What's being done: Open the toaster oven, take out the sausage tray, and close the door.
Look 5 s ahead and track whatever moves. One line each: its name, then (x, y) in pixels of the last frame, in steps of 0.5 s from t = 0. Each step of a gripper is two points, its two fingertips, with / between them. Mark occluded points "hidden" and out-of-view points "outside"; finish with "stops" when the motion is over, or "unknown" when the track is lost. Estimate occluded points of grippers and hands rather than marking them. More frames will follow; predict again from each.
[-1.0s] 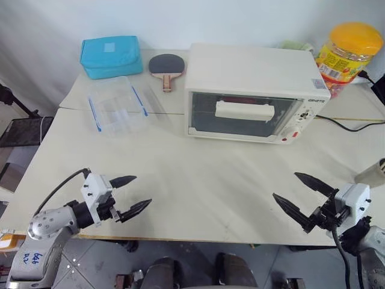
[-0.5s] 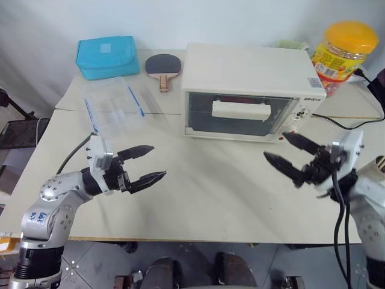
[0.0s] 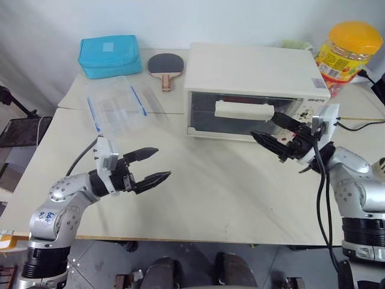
glass toaster oven door with white handle: (239, 116) (241, 133) (243, 143) (240, 152) (232, 161) (232, 161) (227, 161) (227, 161) (227, 161) (232, 161) (233, 161)
metal baking tray: (235, 101) (235, 101) (235, 101) (235, 101) (235, 101) (235, 101) (228, 101) (228, 101) (230, 104) (236, 127) (239, 141)
red sausage: (241, 98) (241, 98) (243, 98) (244, 98) (241, 98) (241, 98) (233, 96) (233, 96) (239, 100) (247, 121) (253, 135)
red sausage: (241, 101) (241, 101) (243, 101) (245, 101) (241, 101) (241, 101) (233, 99) (233, 99) (238, 104) (243, 128) (247, 142)
left gripper: (159, 149)/(171, 172) (164, 127)/(171, 139) (192, 118)/(195, 121) (211, 136)/(212, 138) (209, 156)/(210, 158) (191, 148)/(197, 160) (169, 145)/(180, 160) (188, 120)/(199, 135) (192, 108)/(202, 122) (195, 107)/(204, 120) (181, 129)/(189, 135)
right gripper: (269, 115)/(250, 132) (262, 141)/(244, 164) (265, 155)/(246, 180) (286, 161)/(262, 185) (323, 155)/(292, 179) (255, 109)/(230, 134) (232, 101)/(221, 107) (223, 105)/(223, 108) (227, 112)/(227, 115) (231, 136)/(231, 140) (234, 152)/(235, 156)

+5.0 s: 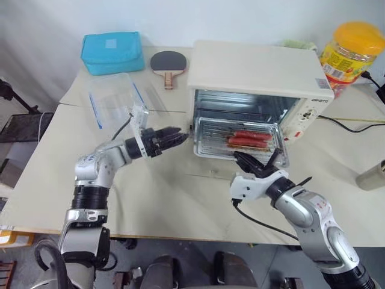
glass toaster oven door with white handle: (233, 161) (233, 161) (233, 161) (233, 161) (233, 161) (233, 161) (235, 158) (244, 124) (249, 118) stops
metal baking tray: (239, 141) (230, 141) (220, 146) (210, 145) (174, 159) (140, 164) (125, 157) (142, 163) (179, 172) (220, 183) (236, 189)
red sausage: (253, 135) (242, 133) (232, 135) (217, 140) (187, 161) (158, 161) (143, 152) (160, 160) (193, 174) (229, 191) (243, 199)
red sausage: (247, 142) (238, 141) (229, 144) (216, 148) (186, 170) (161, 169) (147, 160) (162, 169) (192, 182) (225, 198) (239, 205)
left gripper: (181, 129)/(189, 135) (196, 141)/(194, 144) (193, 144)/(191, 146) (182, 149)/(179, 152) (150, 168)/(147, 171) (123, 179)/(123, 183) (112, 177)/(112, 181) (126, 180)/(125, 183) (158, 178)/(156, 182) (194, 179)/(192, 181) (197, 180)/(195, 186)
right gripper: (234, 152)/(235, 156) (226, 154)/(227, 158) (218, 159)/(220, 163) (231, 154)/(227, 170) (272, 163)/(269, 168) (291, 182)/(291, 184) (274, 172)/(274, 174) (288, 138)/(284, 144) (297, 160)/(287, 177) (307, 184)/(291, 210) (309, 194)/(293, 223)

